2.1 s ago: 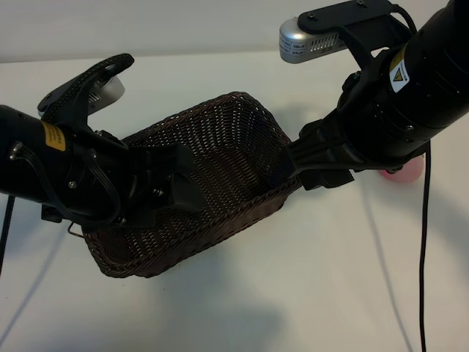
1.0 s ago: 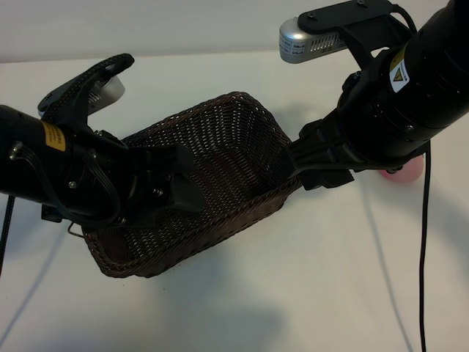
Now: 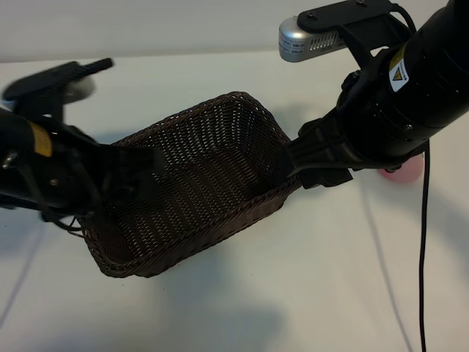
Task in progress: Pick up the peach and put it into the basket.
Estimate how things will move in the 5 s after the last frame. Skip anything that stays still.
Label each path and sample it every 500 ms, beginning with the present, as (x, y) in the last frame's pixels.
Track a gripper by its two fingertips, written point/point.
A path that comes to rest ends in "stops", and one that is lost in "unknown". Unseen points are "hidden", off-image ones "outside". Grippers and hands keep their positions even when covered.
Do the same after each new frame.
dark brown wicker basket: (186, 186) (186, 186) (186, 186) (186, 186) (186, 186) (186, 186) (189, 186) (197, 182) (205, 167) (202, 142) (215, 153)
robot's left gripper: (112, 203)/(154, 193) (47, 208)/(91, 194) (44, 209)/(83, 190) (66, 225)/(103, 208) (81, 236)/(115, 219) (91, 237)/(122, 222) (103, 231)/(113, 227) (111, 222)/(118, 218) (115, 201)/(122, 197) (108, 158)/(115, 155) (127, 157)/(133, 156)
robot's right gripper: (305, 179)/(348, 165) (299, 174)/(342, 159) (296, 174)/(339, 160) (296, 174)/(339, 160) (295, 174)/(338, 161) (292, 176)/(335, 163) stops

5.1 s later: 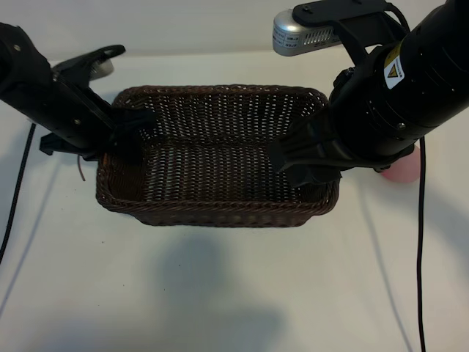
dark brown wicker basket: (218, 155) (222, 163) (225, 158) stops
robot's left gripper: (133, 160)/(139, 158) (140, 168)/(146, 167) (143, 167)/(149, 165) (147, 168)/(153, 166) (134, 163)/(161, 153) (102, 140)/(134, 131) (98, 126)/(134, 119) (125, 149)/(162, 144) (116, 160)/(157, 157) (91, 185)/(134, 183) (112, 184)/(152, 180)
robot's right gripper: (291, 176)/(334, 164) (292, 177)/(335, 164) (293, 178)/(336, 165) (293, 179)/(336, 165) (293, 179)/(336, 165) (293, 179)/(336, 165) (293, 179)/(336, 165) (296, 182)/(339, 169) (296, 183)/(339, 170) (299, 188)/(342, 174) (297, 189)/(340, 176)

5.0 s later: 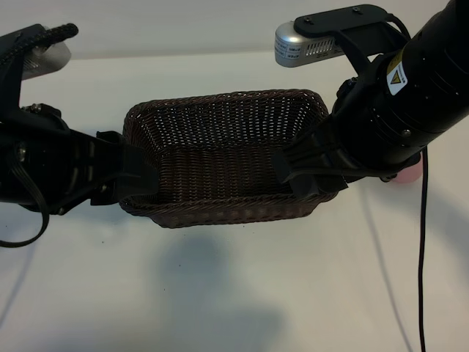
robot's left gripper: (112, 184)/(152, 180) (109, 170)/(150, 167) (140, 169)/(179, 160) (155, 166)/(193, 151) (158, 186)/(196, 172) (167, 207)/(205, 196) (168, 228)/(206, 219) (170, 226)/(208, 217) (181, 224)/(217, 212) (174, 220)/(211, 210) (170, 219)/(207, 210)
robot's right gripper: (297, 189)/(340, 176) (294, 192)/(337, 179) (295, 195)/(338, 182) (295, 195)/(338, 183) (295, 195)/(338, 183) (295, 195)/(338, 183) (295, 195)/(338, 183) (295, 195)/(338, 183) (295, 195)/(338, 183) (297, 193)/(341, 181) (315, 179)/(359, 164)

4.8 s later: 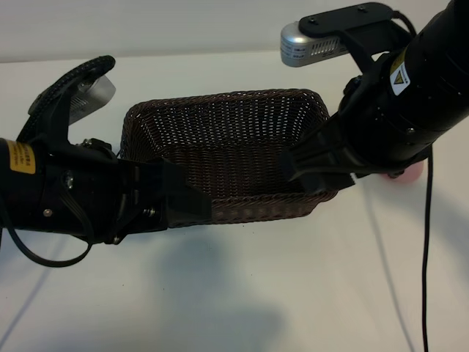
pink peach: (400, 161) (400, 161) (400, 161) (400, 161) (400, 161) (400, 161) (400, 161) (400, 161) (403, 159) (408, 131) (398, 96)
robot's right gripper: (306, 187)/(350, 173) (316, 179)/(359, 164) (310, 175)/(354, 160) (349, 139)/(388, 126) (390, 91)/(433, 82) (391, 106)/(429, 99) (395, 141)/(429, 138) (390, 156)/(421, 155) (400, 166)/(404, 165) (419, 126)/(422, 126) (402, 92)/(405, 92)

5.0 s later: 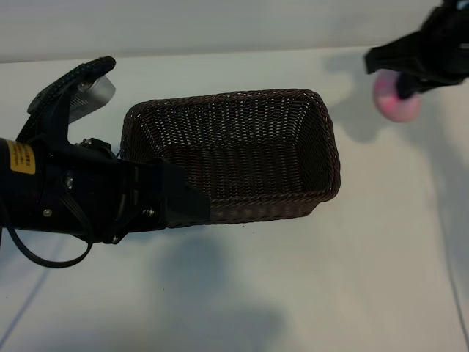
pink peach: (398, 96) (325, 109) (283, 145) (273, 164) (271, 172) (270, 179) (270, 183) stops
robot's right gripper: (402, 92)/(405, 92) (322, 104)/(325, 103) (286, 139)/(289, 139) (273, 163)/(275, 163) (270, 167)/(278, 164) (260, 162)/(282, 156) (280, 142)/(305, 134) (317, 130)/(346, 122) (333, 151)/(363, 141) (342, 168)/(377, 161) (326, 193)/(371, 183)

